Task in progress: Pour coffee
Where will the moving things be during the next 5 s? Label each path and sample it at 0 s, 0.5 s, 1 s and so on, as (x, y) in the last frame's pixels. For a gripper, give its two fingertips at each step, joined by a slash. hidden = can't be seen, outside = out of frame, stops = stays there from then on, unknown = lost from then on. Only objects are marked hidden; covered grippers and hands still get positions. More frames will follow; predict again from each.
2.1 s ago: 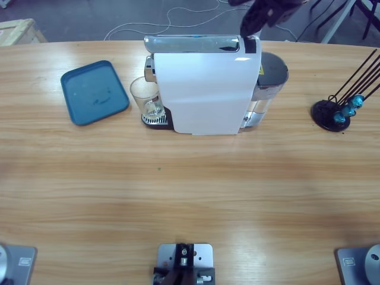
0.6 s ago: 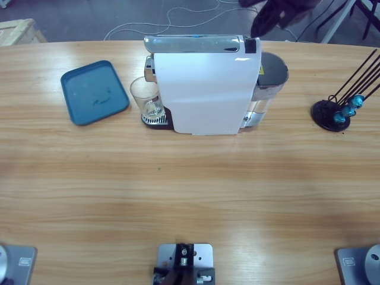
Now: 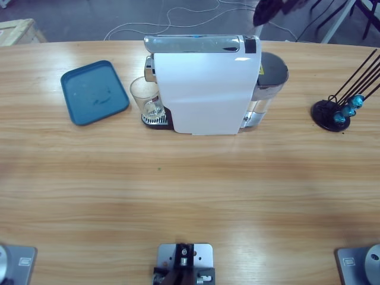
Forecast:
right gripper: (254, 26)/(256, 24) (251, 36)/(253, 33) (248, 37)/(249, 35) (247, 35)/(248, 33) outside (257, 25)/(259, 23) (268, 23)/(270, 20) (287, 19)/(289, 16) (323, 53)/(331, 42) (354, 143)/(379, 109) (350, 165)/(375, 126)

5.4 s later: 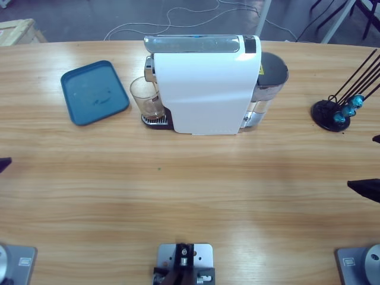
left gripper: (11, 159)/(0, 122) (11, 159)/(0, 122) (15, 159)/(0, 122) (11, 151)/(0, 114) (70, 125)/(43, 92) (110, 109)/(78, 82) (131, 104)/(104, 83) (146, 103)/(123, 85) (158, 100)/(135, 84) (161, 96)/(142, 81) (163, 99)/(147, 87)
right gripper: (347, 183)/(372, 139) (342, 182)/(368, 140) (341, 182)/(366, 140) (340, 182)/(366, 139) (324, 157)/(357, 120) (316, 146)/(353, 111) (314, 147)/(350, 113) stops

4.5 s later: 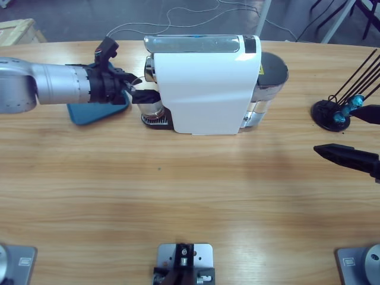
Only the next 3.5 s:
clear glass cup: (148, 98) (148, 97) (133, 102) (116, 102) (96, 95) (76, 88) stops
left gripper: (161, 96)/(142, 81) (163, 99)/(147, 87) (148, 104)/(131, 93) (127, 101)/(106, 91) (96, 85)/(71, 77) (65, 69)/(36, 64) (51, 121)/(26, 97) (43, 151)/(20, 116)
right gripper: (313, 148)/(349, 113) (313, 148)/(349, 113) (313, 148)/(349, 113) (313, 148)/(349, 113) (313, 149)/(348, 114) (312, 150)/(347, 115) (303, 169)/(333, 129) (297, 180)/(324, 137)

